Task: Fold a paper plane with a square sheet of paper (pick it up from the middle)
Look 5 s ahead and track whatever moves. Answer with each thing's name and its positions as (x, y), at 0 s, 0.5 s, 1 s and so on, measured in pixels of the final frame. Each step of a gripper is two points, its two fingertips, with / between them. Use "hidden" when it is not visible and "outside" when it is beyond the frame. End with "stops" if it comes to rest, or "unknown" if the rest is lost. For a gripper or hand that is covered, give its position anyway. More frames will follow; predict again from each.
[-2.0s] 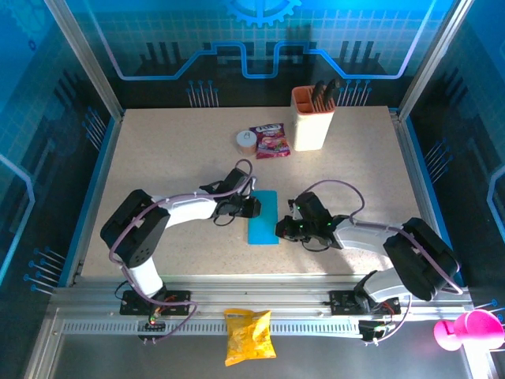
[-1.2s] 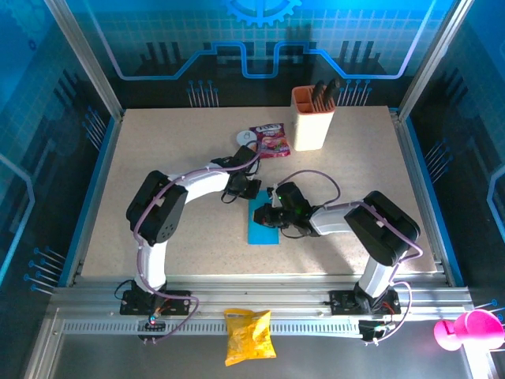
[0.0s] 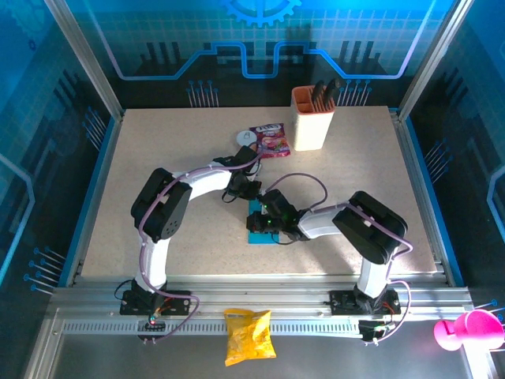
robot's left gripper: (252, 196)/(252, 196) (253, 195)/(253, 195) (253, 194)/(254, 194) (258, 204)/(262, 205) (260, 208)/(264, 208) (259, 210)/(263, 211) (259, 211)/(263, 212) (259, 211)/(263, 212) (259, 211)/(263, 211) (256, 211)/(261, 211) (251, 226)/(264, 231)
robot's right gripper: (248, 225)/(248, 225) (247, 249)/(247, 249) (271, 232)/(271, 232) (281, 228)/(285, 229) (273, 233)/(280, 235) (269, 222)/(279, 226) (268, 225)/(278, 228) (267, 228)/(274, 230) (267, 229)/(272, 230) (269, 228)/(269, 228) (271, 227)/(271, 227)

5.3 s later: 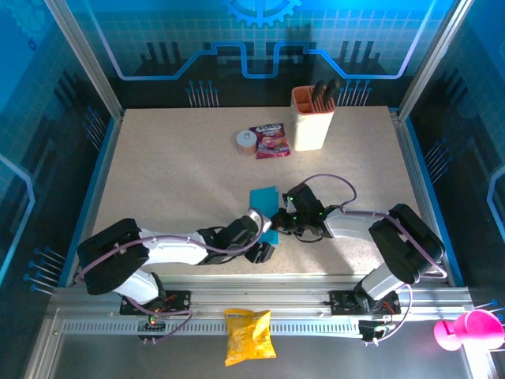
blue folded paper: (264, 216) (266, 216) (267, 216) (270, 219) (273, 221) (279, 226) stops
robot's left gripper: (256, 237)/(270, 247) (261, 232)/(274, 243) (269, 236)/(269, 236) (273, 239)/(273, 239) (276, 240)/(276, 240) (276, 236)/(277, 236) (273, 234)/(273, 235) (270, 234)/(271, 234) stops
robot's right gripper: (270, 226)/(271, 226) (271, 226)/(272, 226) (272, 226)/(272, 226) (283, 209)/(289, 212) (272, 210)/(272, 210) (271, 217)/(272, 217) (271, 217)/(271, 217) (270, 217)/(270, 217) (270, 217)/(270, 217) (272, 214)/(274, 215) (284, 218)/(284, 218)

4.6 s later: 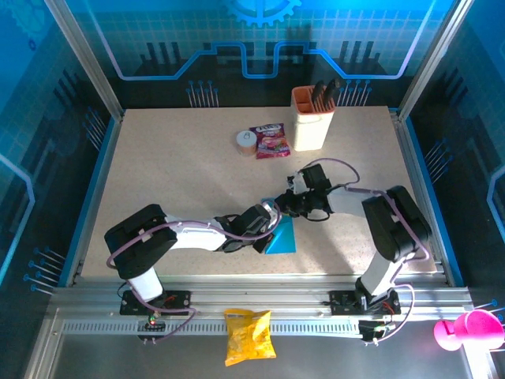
robot's left gripper: (269, 235)/(269, 235) (269, 235)/(269, 235) (269, 235)/(269, 235) (267, 233)/(269, 235) (259, 220)/(269, 227) (272, 241)/(274, 242) (273, 245)/(273, 245) stops
robot's right gripper: (273, 209)/(276, 211) (284, 226)/(284, 226) (275, 230)/(275, 230) (275, 232)/(275, 232) (273, 231)/(273, 231) (273, 231)/(273, 231) (273, 231)/(273, 231) (274, 231)/(274, 231) (288, 220)/(289, 220) (277, 232)/(277, 232) (274, 235)/(274, 235)

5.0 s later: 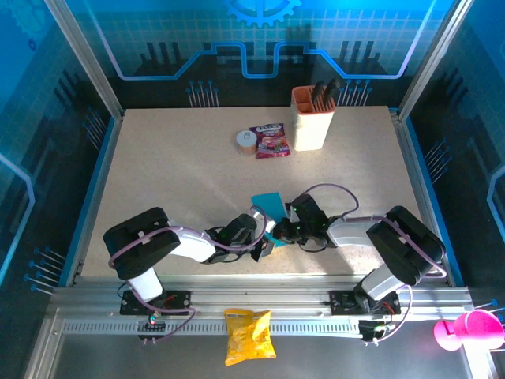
robot's left gripper: (273, 246)/(273, 246) (274, 246)/(274, 246) (275, 245)/(275, 246) (275, 245)/(275, 246) (275, 245)/(275, 246) (271, 249)/(272, 249) (256, 249)/(256, 249) (269, 220)/(269, 220) (269, 225)/(269, 225) (265, 220)/(265, 220) (265, 218)/(265, 218)
robot's right gripper: (274, 235)/(274, 235) (283, 216)/(283, 216) (295, 215)/(295, 216) (283, 222)/(283, 222) (277, 226)/(277, 226) stops

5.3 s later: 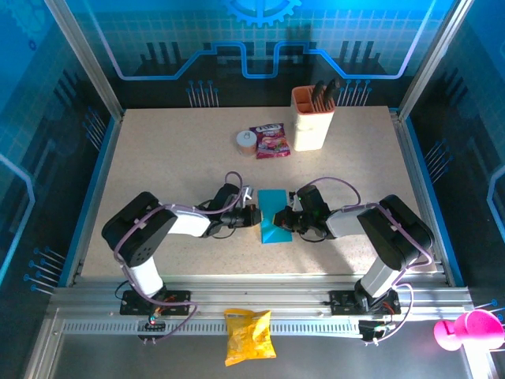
blue folded paper: (274, 216) (274, 216) (275, 216) (276, 216) (277, 216) (278, 216) (279, 215) (279, 212) (280, 209) (292, 197) (267, 223)
robot's left gripper: (261, 217)/(262, 217) (269, 234)/(269, 234) (268, 237)/(268, 237) (268, 237)/(268, 237) (269, 237)/(269, 237) (268, 237)/(269, 237) (269, 236)/(270, 236) (271, 235)/(271, 235) (271, 234)/(271, 234) (269, 236)/(269, 236) (263, 239)/(263, 240)
robot's right gripper: (275, 223)/(275, 223) (275, 223)/(275, 223) (275, 223)/(275, 223) (281, 224)/(281, 224) (277, 232)/(277, 232) (274, 232)/(274, 232) (276, 230)/(276, 230) (282, 224)/(282, 224) (288, 214)/(288, 214) (298, 204)/(298, 204) (275, 228)/(275, 228)

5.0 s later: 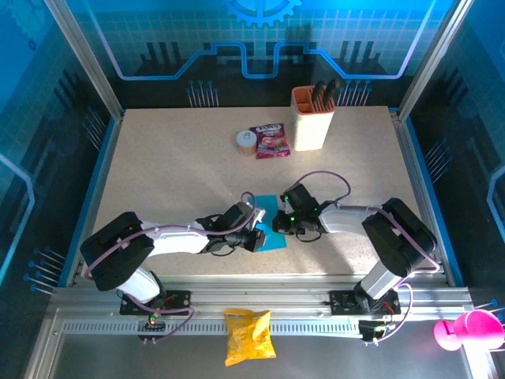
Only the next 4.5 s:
robot's left gripper: (263, 239)/(263, 240) (265, 243)/(265, 243) (270, 240)/(270, 240) (266, 241)/(266, 241) (261, 238)/(261, 238) (263, 227)/(263, 227) (260, 226)/(260, 226) stops
robot's right gripper: (275, 228)/(275, 228) (275, 228)/(275, 228) (288, 217)/(288, 217) (298, 219)/(301, 220) (288, 227)/(294, 229) (285, 230)/(291, 232) (283, 230)/(290, 232) (281, 230)/(288, 232) (261, 232)/(268, 233) (264, 216)/(273, 218)

